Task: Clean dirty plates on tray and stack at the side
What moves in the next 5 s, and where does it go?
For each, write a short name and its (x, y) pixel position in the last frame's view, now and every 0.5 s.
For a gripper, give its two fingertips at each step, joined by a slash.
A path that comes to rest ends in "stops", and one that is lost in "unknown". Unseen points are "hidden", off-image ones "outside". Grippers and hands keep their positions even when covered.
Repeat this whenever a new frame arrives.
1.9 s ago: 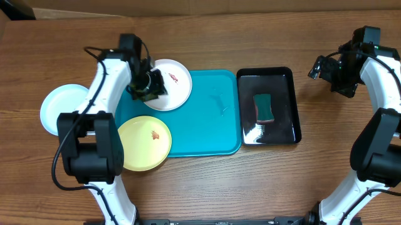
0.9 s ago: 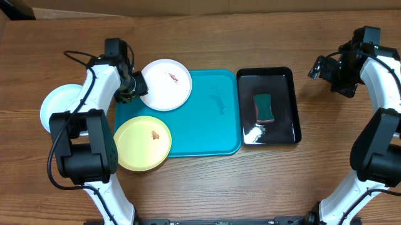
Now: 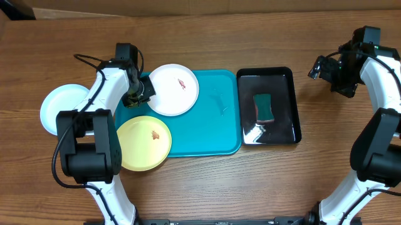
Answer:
pale pink plate: (172, 90) (187, 99) (196, 103) (200, 103) (203, 104) stops
robot's left gripper: (146, 102)/(146, 102) (163, 110)/(164, 110) (167, 112)/(167, 112) (175, 113)/(175, 113) stops
robot's right gripper: (310, 78)/(336, 90) (310, 78)/(336, 90) (310, 78)/(336, 90) (307, 75)/(331, 89) (291, 78)/(312, 85) (269, 97)/(290, 95) (259, 110)/(278, 106) (257, 112)/(275, 109) stops

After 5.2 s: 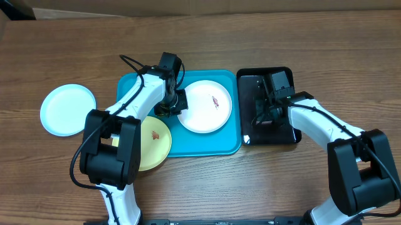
green sponge: (265, 109) (266, 105) (268, 102) (269, 98) (269, 100) (270, 99) (270, 97) (269, 100) (268, 101) (246, 90) (226, 93)
robot's right gripper: (260, 113)/(272, 111) (264, 114)/(268, 113) (269, 101)/(269, 101) (271, 99)/(271, 99) (270, 102)/(270, 102) (270, 100)/(271, 100) (271, 99)/(271, 99) (272, 98)/(272, 98) (270, 109)/(271, 109) (246, 88)/(247, 88) (218, 99)/(219, 99)

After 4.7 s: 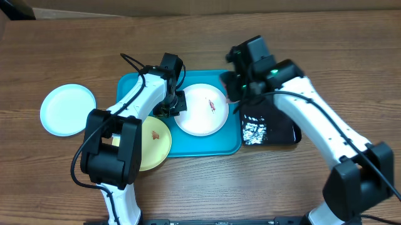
pale pink plate: (201, 110) (201, 110) (201, 110) (201, 110) (201, 110) (201, 110) (201, 110) (201, 110) (202, 109) (197, 102) (209, 84)
green sponge: (231, 88) (223, 96) (214, 105) (206, 110) (211, 103) (247, 93) (268, 95) (269, 102) stops
robot's left gripper: (173, 116)/(173, 116) (173, 116)/(173, 116) (173, 116)/(173, 116) (173, 117)/(173, 117) (173, 117)/(173, 117) (171, 116)/(175, 115) (169, 118)/(177, 116) (168, 117)/(178, 115) (173, 116)/(174, 116) (170, 111)/(170, 111) (175, 80)/(175, 80)
robot's right gripper: (230, 91)/(230, 91) (217, 101)/(217, 101) (221, 104)/(222, 104) (209, 114)/(209, 114) (200, 114)/(200, 114) (252, 93)/(252, 93) (265, 106)/(276, 106) (270, 84)/(293, 86) (296, 80)/(324, 88) stops

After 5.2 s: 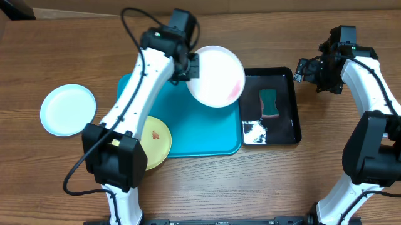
pale pink plate: (215, 76) (246, 80) (263, 67) (273, 59) (270, 52) (269, 52) (266, 62) (206, 63) (128, 76) (71, 103) (59, 111)
robot's left gripper: (188, 77)/(188, 77) (218, 76)/(218, 76) (238, 68)/(238, 68) (254, 61)/(254, 61) (255, 55)/(255, 55) (255, 55)/(255, 55) (250, 62)/(251, 63) (185, 66)/(185, 66) (96, 87)/(96, 86) (36, 131)/(36, 131) (37, 131)/(38, 130)

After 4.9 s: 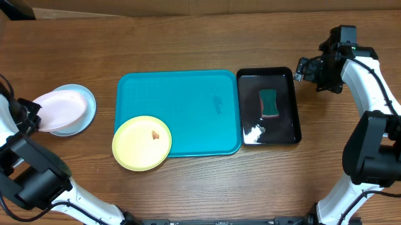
pale pink plate: (58, 111) (63, 110) (67, 110) stops
robot's left gripper: (35, 131)/(35, 131) (50, 132)/(61, 112) (86, 118)/(104, 102) (122, 142)/(130, 138) (111, 166)/(123, 158) (102, 167)/(111, 159) (110, 167)/(116, 161) (113, 168)/(117, 165) stops

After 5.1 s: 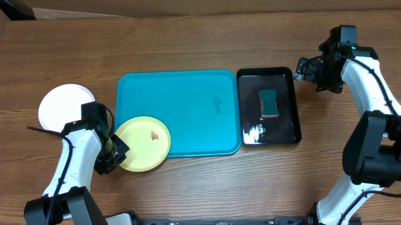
yellow plate: (141, 144) (141, 144) (141, 144) (140, 144) (141, 137) (152, 120) (180, 108) (192, 108) (194, 116) stops
robot's left gripper: (114, 168)/(117, 164) (115, 167)/(116, 165) (114, 166)/(116, 164) (117, 167)/(117, 167) (121, 159)/(121, 159) (125, 132)/(125, 131) (159, 118)/(159, 118) (164, 119)/(164, 119) (165, 127)/(167, 125) (159, 104)/(173, 100) (163, 119)/(175, 117)

